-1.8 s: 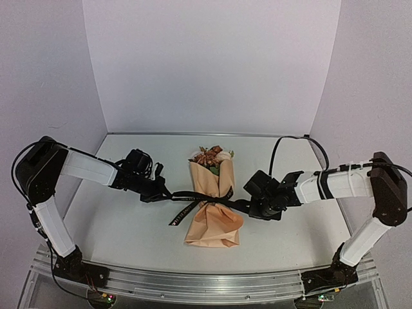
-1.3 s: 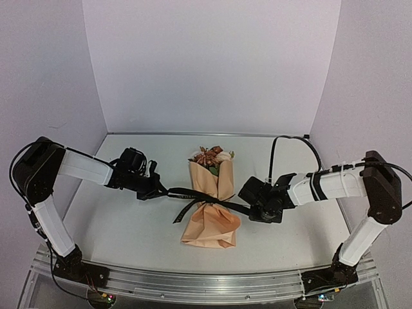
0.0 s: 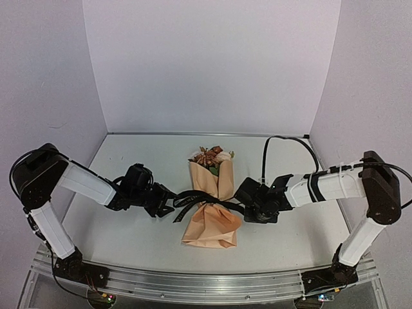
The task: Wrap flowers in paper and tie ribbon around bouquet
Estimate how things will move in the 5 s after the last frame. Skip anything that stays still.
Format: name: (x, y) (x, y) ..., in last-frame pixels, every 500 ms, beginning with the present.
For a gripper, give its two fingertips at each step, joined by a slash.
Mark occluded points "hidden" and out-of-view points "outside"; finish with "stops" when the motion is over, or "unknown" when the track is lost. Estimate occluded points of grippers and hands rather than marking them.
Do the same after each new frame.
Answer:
left gripper: (178, 196)/(174, 209) (180, 194)/(180, 209) (183, 195)/(183, 207) (179, 193)/(180, 199) (174, 194)/(174, 197) (170, 192)/(170, 195) (173, 189)/(172, 192) stops
right gripper: (244, 209)/(244, 213) (244, 209)/(244, 213) (244, 209)/(244, 213) (245, 210)/(245, 214) (246, 210)/(246, 214) (248, 210)/(248, 214) (246, 207)/(249, 211) (226, 193)/(236, 196) (219, 197)/(227, 200) (224, 201)/(227, 203) (234, 204)/(237, 206)

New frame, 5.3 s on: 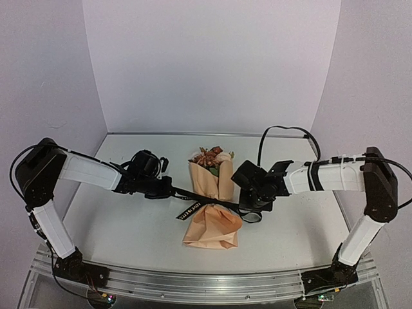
left gripper: (175, 190)/(174, 193) (177, 187)/(176, 191) (176, 189)/(175, 192) (174, 190)/(174, 194) (168, 190)/(166, 195) (166, 189)/(164, 194) (166, 188)/(164, 193) (166, 188)/(164, 193) (165, 187)/(163, 193) (164, 186)/(162, 192) (162, 184)/(160, 190)
right gripper: (240, 205)/(243, 207) (248, 205)/(256, 207) (249, 209)/(254, 212) (250, 213)/(251, 217) (252, 207)/(253, 211) (255, 206)/(256, 210) (259, 206)/(259, 210) (262, 205)/(263, 209) (266, 205)/(266, 209) stops

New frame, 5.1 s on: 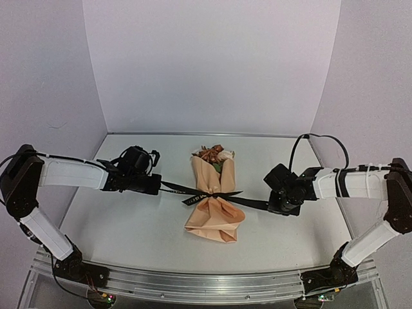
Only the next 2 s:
left gripper: (161, 183)/(159, 189) (163, 180)/(162, 184) (166, 157)/(166, 162) (162, 131)/(162, 135) (162, 134)/(162, 138)
right gripper: (268, 205)/(269, 209) (263, 204)/(268, 209) (261, 192)/(271, 194) (273, 175)/(283, 179) (278, 171)/(288, 175)

